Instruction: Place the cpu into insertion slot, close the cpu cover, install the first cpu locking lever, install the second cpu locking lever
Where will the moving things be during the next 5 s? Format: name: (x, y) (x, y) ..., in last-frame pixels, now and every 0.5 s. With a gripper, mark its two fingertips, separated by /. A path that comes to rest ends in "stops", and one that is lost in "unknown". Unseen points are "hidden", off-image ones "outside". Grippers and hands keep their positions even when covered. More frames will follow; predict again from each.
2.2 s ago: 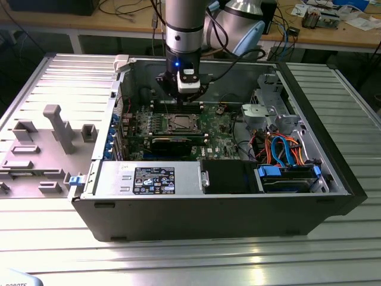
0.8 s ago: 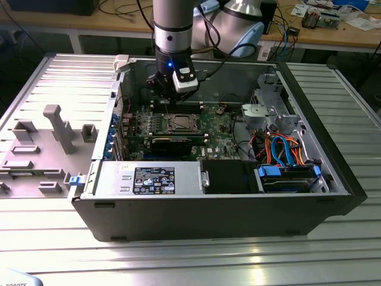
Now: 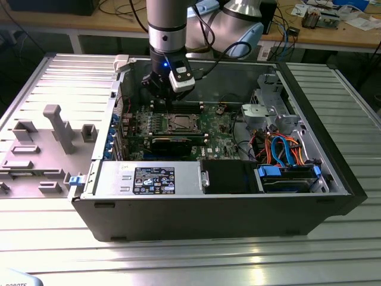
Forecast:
gripper: (169, 110)/(169, 110) (165, 110)/(165, 110) (162, 110)/(162, 110) (161, 110)/(161, 110) (158, 109)/(158, 109) (158, 107)/(158, 107) (158, 105)/(158, 105) (158, 103)/(158, 103) stops

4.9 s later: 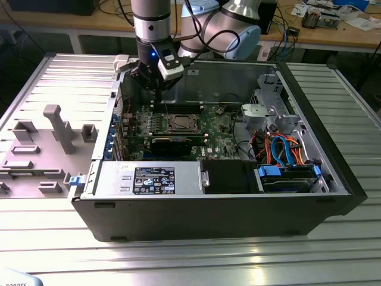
metal CPU locking lever: (165, 105) (165, 105) (165, 105) (165, 105) (166, 105) (166, 104) (167, 104) (168, 104) (170, 104) (174, 105) (180, 108)
gripper: (159, 101)/(159, 101) (159, 101)/(159, 101) (160, 101)/(159, 101) (160, 100)/(160, 100) (160, 100)/(160, 100) (161, 101)/(161, 101) (163, 100)/(163, 100) (164, 101)/(164, 101) (166, 101)/(166, 101) (168, 101)/(168, 101) (170, 101)/(170, 101)

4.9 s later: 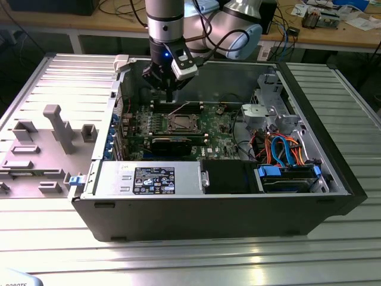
gripper: (169, 101)/(169, 101) (170, 100)/(170, 100) (171, 101)/(171, 101) (173, 103)/(173, 103) (174, 103)/(174, 103) (176, 104)/(176, 104) (177, 105)/(176, 105) (177, 105)/(177, 105) stops

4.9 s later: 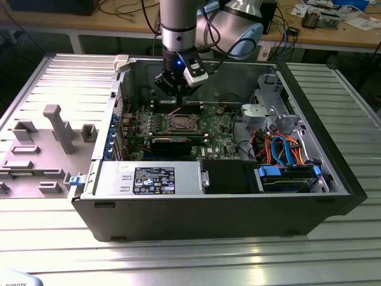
gripper: (180, 105)/(179, 105) (181, 106)/(181, 106) (182, 107)/(182, 107) (184, 108)/(184, 108) (186, 109)/(186, 109) (187, 110)/(187, 110) stops

